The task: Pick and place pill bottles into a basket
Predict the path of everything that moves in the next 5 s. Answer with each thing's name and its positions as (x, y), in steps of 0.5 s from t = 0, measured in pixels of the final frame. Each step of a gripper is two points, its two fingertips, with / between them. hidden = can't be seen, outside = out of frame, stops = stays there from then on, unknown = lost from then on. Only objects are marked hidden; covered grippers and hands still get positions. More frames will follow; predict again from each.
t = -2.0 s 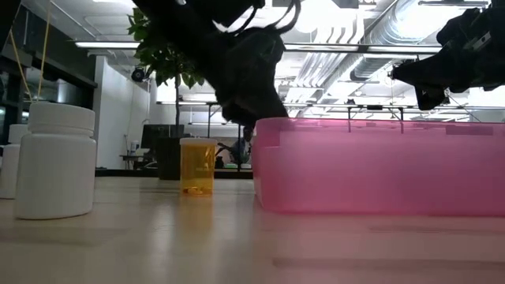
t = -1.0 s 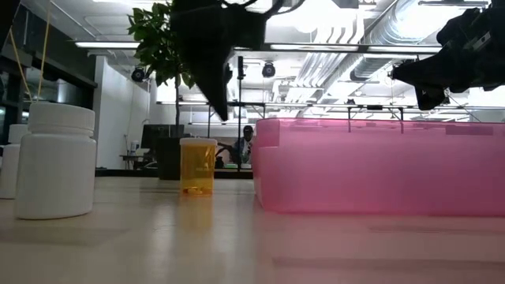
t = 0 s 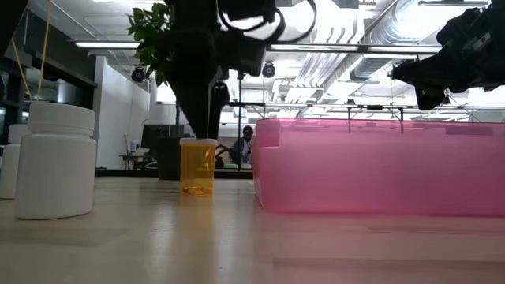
amber pill bottle: (197, 167) (197, 167) (197, 167) (197, 167) (203, 149) (209, 131) (215, 114) (236, 92) (266, 77) (290, 76) (310, 85)
robot's left gripper: (214, 147)/(204, 140) (208, 171)/(198, 171) (207, 183)/(191, 187) (205, 184)/(192, 188) (200, 186)/(191, 186) (198, 170)/(187, 167) (219, 136)/(210, 130) (242, 112)/(236, 104) (272, 99)/(269, 90) (299, 93)/(300, 84) (318, 106)/(321, 97)

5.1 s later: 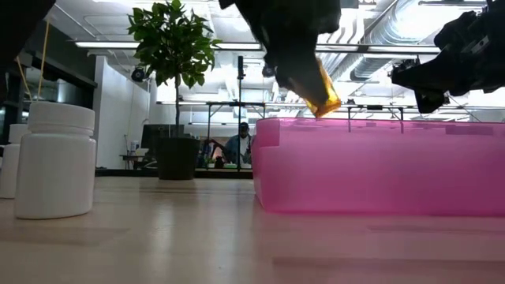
amber pill bottle: (314, 87) (320, 118) (320, 139) hidden hidden hidden hidden hidden hidden hidden hidden
robot's left gripper: (322, 109)/(326, 100) (328, 136)/(332, 131) (330, 153)/(334, 149) (329, 153)/(334, 149) (328, 153)/(334, 149) (328, 152)/(333, 151) (321, 142)/(324, 141) (295, 106)/(296, 99) (217, 105)/(210, 94) (229, 65)/(227, 45) (229, 16)/outside

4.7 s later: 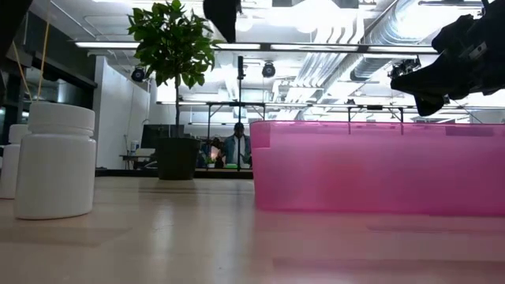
robot's left gripper: (231, 44)/(233, 23) outside outside (110, 57)/(117, 25) (107, 91)/(106, 66) (127, 67)/(118, 41) (130, 90)/(110, 68) (119, 93)/(87, 66) (88, 103)/(40, 73) (65, 121)/outside (71, 140)/(5, 125)

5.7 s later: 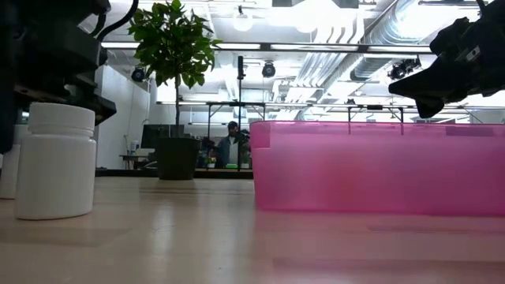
robot's left gripper: (69, 162)/(1, 152) (70, 161)/(1, 149) (69, 159)/(18, 151) (65, 157)/(19, 149) (74, 155)/(30, 147) (78, 154)/(35, 145) (75, 156)/(34, 147) (63, 169)/outside (53, 170)/(1, 161) (57, 169)/(14, 162) (54, 169)/(18, 160)

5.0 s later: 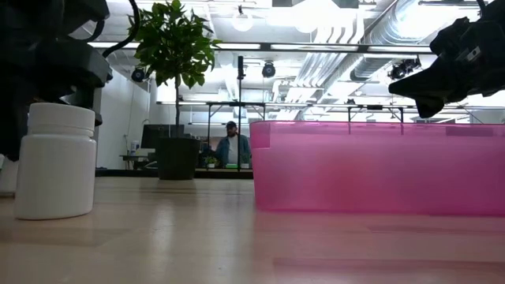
white pill bottle: (28, 159) (66, 135) (109, 107) (153, 92) (197, 76) (241, 60) (290, 50) (317, 40) (330, 29) (342, 18) (350, 1)
robot's left gripper: (54, 169)/(18, 160) (86, 145)/(57, 133) (129, 117)/(111, 101) (176, 78)/(169, 57) (211, 75)/(211, 54) (251, 66)/(254, 47) (305, 55)/(309, 36) (329, 46)/(333, 26) (339, 49)/(345, 30) (345, 45)/(350, 24) outside

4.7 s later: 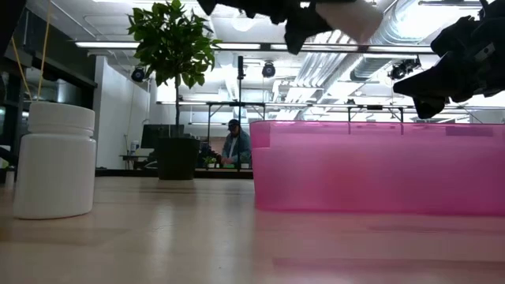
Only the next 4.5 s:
white pill bottle: (347, 13) hidden hidden hidden hidden hidden (315, 20) (296, 42) (311, 10) (335, 7)
robot's left gripper: (355, 22)/outside outside outside outside outside outside (325, 44)/(323, 8) (301, 57)/(301, 25) (318, 21)/outside (349, 21)/outside

